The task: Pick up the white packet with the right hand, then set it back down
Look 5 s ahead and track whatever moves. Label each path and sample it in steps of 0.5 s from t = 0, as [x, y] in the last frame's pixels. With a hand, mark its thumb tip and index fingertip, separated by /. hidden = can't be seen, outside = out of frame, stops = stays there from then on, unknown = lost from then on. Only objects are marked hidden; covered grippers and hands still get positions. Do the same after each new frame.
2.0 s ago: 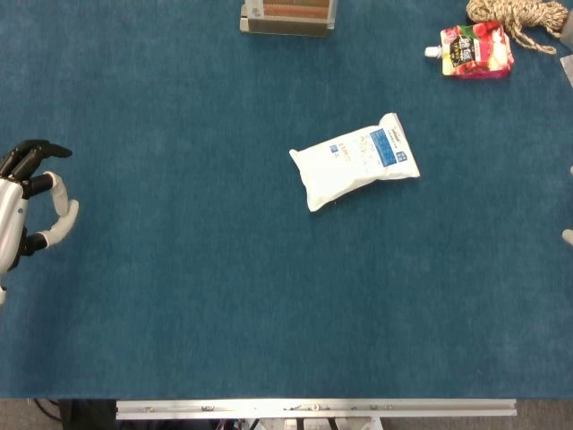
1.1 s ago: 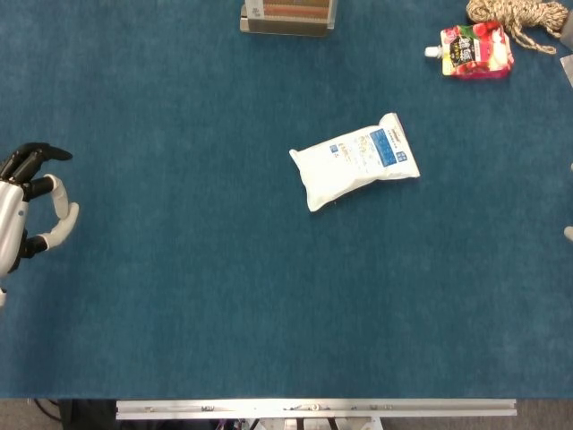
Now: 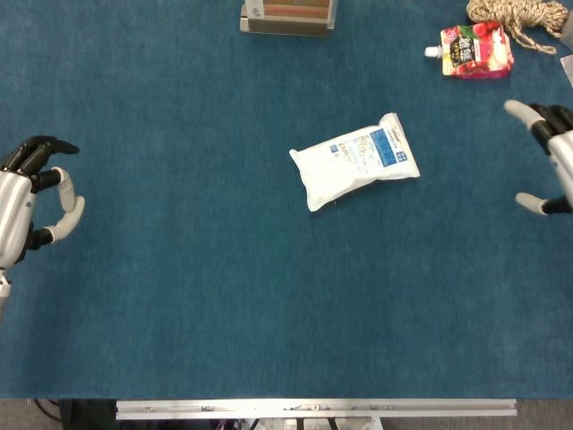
left robot hand: [81, 200]/[70, 209] [76, 202]/[64, 211] [78, 205]/[67, 214] [75, 210]/[64, 219] stops
right robot hand: [519, 198]/[508, 106] [483, 188]/[458, 93] [452, 191]/[409, 109] [430, 192]/[381, 118] [422, 191]/[374, 118] [423, 189]/[377, 116] [419, 189]/[373, 116] [409, 186]/[365, 116] [401, 184]/[356, 114] [394, 182]/[355, 120] [392, 176]/[364, 126]

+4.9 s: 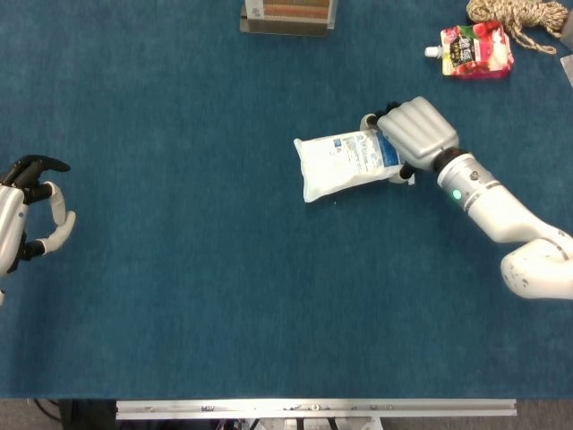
white packet with blue label: [354, 159] [356, 145] [353, 126] [351, 118] [344, 120] [341, 116] [334, 112] [321, 110] [312, 110] stops
left robot hand: [72, 214]/[61, 223] [77, 210]/[66, 219] [106, 193]/[94, 202] [152, 185]/[144, 142] [176, 159]/[161, 95] [201, 145]/[182, 83] [238, 144]/[221, 88] [268, 145]/[256, 87] [280, 142]/[270, 85] [292, 140]/[280, 84] [285, 126]/[273, 90]
right robot hand: [391, 178]/[364, 129] [393, 167]/[368, 114] [389, 151]/[364, 94] [389, 143]/[363, 83] [386, 142]/[355, 82] [384, 137]/[354, 77] [376, 133]/[346, 73] [364, 131]/[332, 71] [355, 130]/[321, 71] stops

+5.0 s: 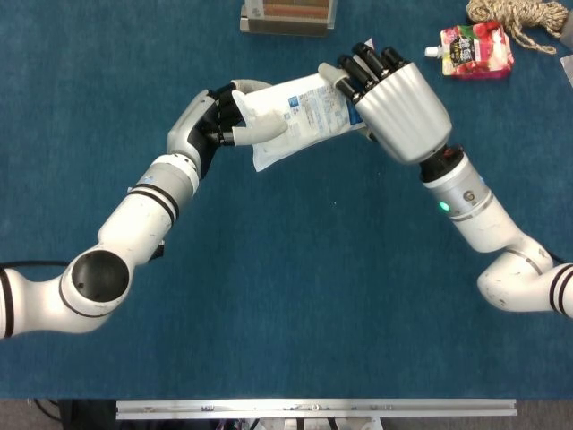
white packet with blue label: [312, 107] [312, 108] [316, 106] [316, 107] [316, 109] [316, 110] [319, 112] [327, 116] [346, 125] [382, 150] [409, 180]
left robot hand: [285, 126]/[273, 90] [281, 116]/[265, 95] [273, 114]/[255, 96] [266, 109]/[249, 98] [249, 98]/[235, 101] [238, 92]/[225, 101] [235, 90]/[223, 94] [240, 96]/[229, 69] [232, 102]/[224, 54] [196, 115]/[190, 64] [157, 130]/[154, 81]
right robot hand: [355, 126]/[321, 68] [355, 126]/[321, 69] [359, 125]/[324, 69] [359, 125]/[326, 71] [359, 127]/[327, 75] [359, 128]/[327, 76] [361, 130]/[330, 77] [368, 136]/[339, 80] [385, 148]/[358, 90] [418, 176]/[389, 107] [443, 203]/[404, 122]

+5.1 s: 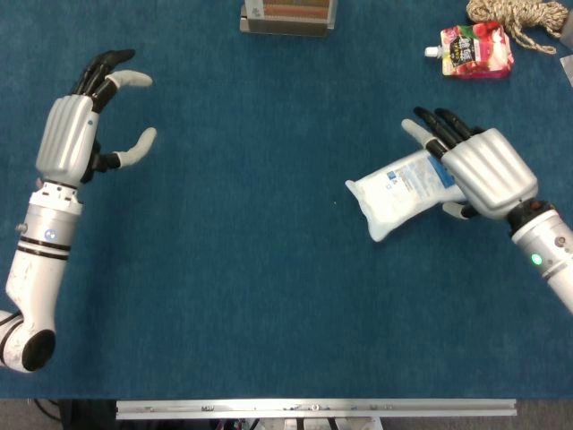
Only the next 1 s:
left robot hand: [152, 131]/[149, 82] [111, 146]/[109, 98] [98, 168]/[99, 124]
right robot hand: [445, 206]/[405, 124] [489, 215]/[453, 125] [560, 205]/[554, 123]

